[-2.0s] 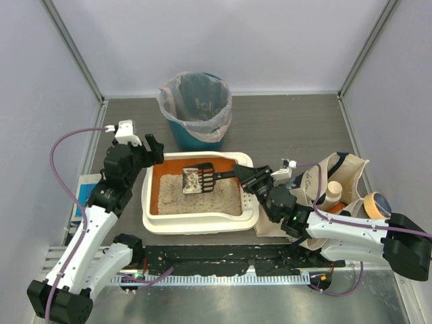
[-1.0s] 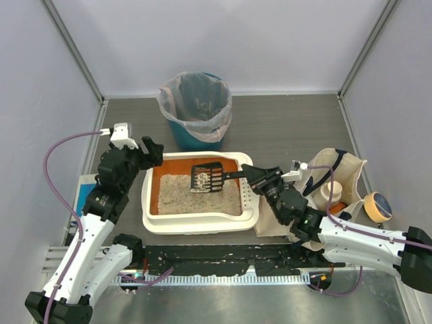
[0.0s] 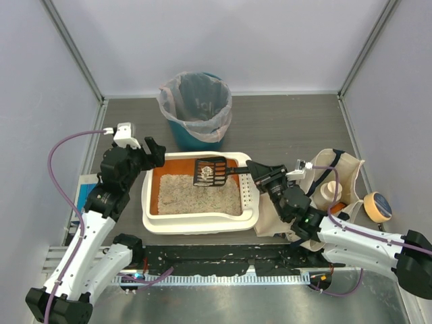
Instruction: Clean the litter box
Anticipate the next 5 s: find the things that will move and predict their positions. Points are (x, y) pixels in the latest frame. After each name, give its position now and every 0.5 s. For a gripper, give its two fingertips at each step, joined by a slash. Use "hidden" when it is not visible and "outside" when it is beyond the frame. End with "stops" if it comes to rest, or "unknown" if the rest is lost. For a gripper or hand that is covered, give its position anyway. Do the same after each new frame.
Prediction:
black slotted litter scoop: (218, 171) (216, 173) (220, 171) (217, 171) (217, 171) (222, 169) (227, 158) (219, 147) (212, 127) (219, 100) (217, 97)
beige litter clump: (207, 172) (204, 175) (209, 172) (206, 173) (206, 173) (210, 171) (215, 159) (207, 151) (199, 134) (206, 109) hidden
robot's right gripper: (248, 161)/(249, 163) (244, 163)/(245, 165) (250, 162)/(251, 163) (246, 162)/(247, 163) (246, 159)/(247, 160) (249, 159)/(251, 160) (261, 147)/(262, 148) (250, 132)/(252, 133) (244, 112)/(246, 113) (256, 86)/(257, 87) (249, 78)/(251, 79)

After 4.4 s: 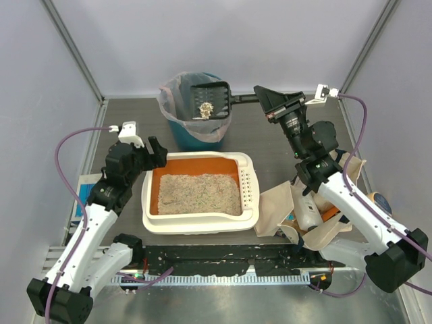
black slotted litter scoop: (219, 100) (217, 97) (215, 94) (208, 100) (201, 109) (211, 106) (215, 103) (236, 121) (239, 165) (239, 184) (238, 185)
white and orange litter box: (200, 192) (200, 192) (200, 192) (200, 192) (200, 192) (200, 192) (200, 192) (201, 190) (204, 185) stops
robot's left gripper: (145, 151)/(166, 149) (146, 152)/(167, 150) (148, 152)/(167, 150) (149, 152)/(168, 150) (149, 153)/(168, 151) (149, 153)/(168, 151) (148, 157)/(164, 155) (154, 157)/(156, 157) (163, 147)/(164, 147) (159, 149)/(178, 151) (153, 167)/(168, 166)
robot's right gripper: (256, 88)/(257, 89) (250, 79)/(252, 80) (234, 77)/(237, 76) (224, 84)/(227, 82) (205, 100)/(208, 97) (217, 104)/(220, 101) (226, 100)/(229, 97) (272, 116)/(275, 113) (252, 149)/(255, 148) (250, 162)/(254, 162) (243, 162)/(247, 161)

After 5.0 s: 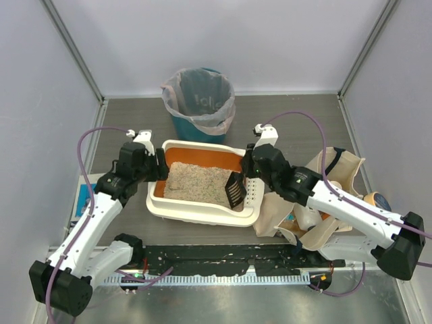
black slotted litter scoop: (238, 185) (235, 175) (234, 171) (236, 172) (236, 177) (228, 184) (217, 189) (207, 189) (220, 188) (229, 176) (231, 169)
beige litter clump: hidden hidden hidden hidden hidden hidden hidden hidden (213, 190) (217, 177) (218, 169)
robot's right gripper: (242, 162)/(245, 162) (230, 151)/(234, 149) (224, 154)/(227, 152) (228, 153)/(231, 152) (232, 159)/(235, 158) (237, 167)/(240, 167) (228, 176)/(231, 177) (217, 178)/(220, 178) (242, 178)/(244, 179) (255, 168)/(257, 169) (262, 160)/(263, 162)

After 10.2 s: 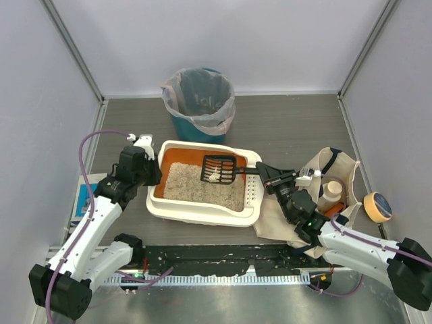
black slotted litter scoop: (225, 169) (226, 169) (227, 169) (230, 169) (229, 168) (228, 166) (230, 166) (229, 166) (232, 159) (230, 137) (227, 113)
beige litter clump: (214, 177) (215, 176) (217, 176) (219, 175) (218, 173) (217, 168) (220, 168) (219, 168) (221, 161) (218, 142) (215, 121)
robot's left gripper: (156, 173)/(161, 173) (156, 173)/(161, 173) (156, 173)/(161, 173) (156, 173)/(161, 173) (156, 173)/(161, 173) (156, 173)/(161, 173) (156, 173)/(161, 173) (156, 173)/(161, 173) (147, 165)/(170, 165) (146, 140)/(171, 140) (140, 143)/(165, 143)
robot's right gripper: (258, 163)/(258, 164) (259, 163)/(259, 164) (262, 161)/(262, 163) (263, 163)/(263, 165) (259, 162)/(259, 164) (259, 160)/(258, 162) (262, 161)/(262, 162) (260, 159)/(260, 161) (266, 153)/(265, 155) (253, 125)/(253, 127) (251, 95)/(251, 97)

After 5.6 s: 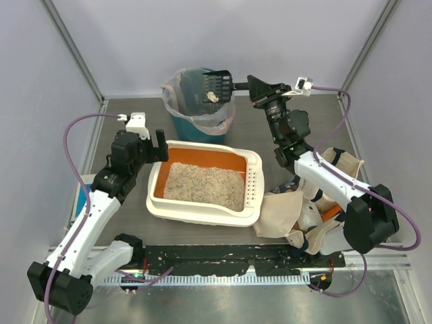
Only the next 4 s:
black slotted litter scoop: (225, 86) (211, 95) (203, 102) (212, 100) (224, 116) (231, 153) (237, 172) (240, 179) (235, 183)
robot's left gripper: (142, 144)/(166, 144) (146, 145)/(167, 145) (148, 145)/(168, 146) (155, 149)/(172, 150) (155, 149)/(174, 152) (154, 155)/(170, 157) (159, 162)/(164, 163) stops
robot's right gripper: (249, 77)/(251, 78) (218, 78)/(222, 76) (197, 101)/(200, 97) (226, 86)/(230, 83) (250, 105)/(254, 103) (245, 137)/(248, 136) (246, 154)/(249, 153) (246, 158)/(250, 158) (239, 162)/(243, 162)

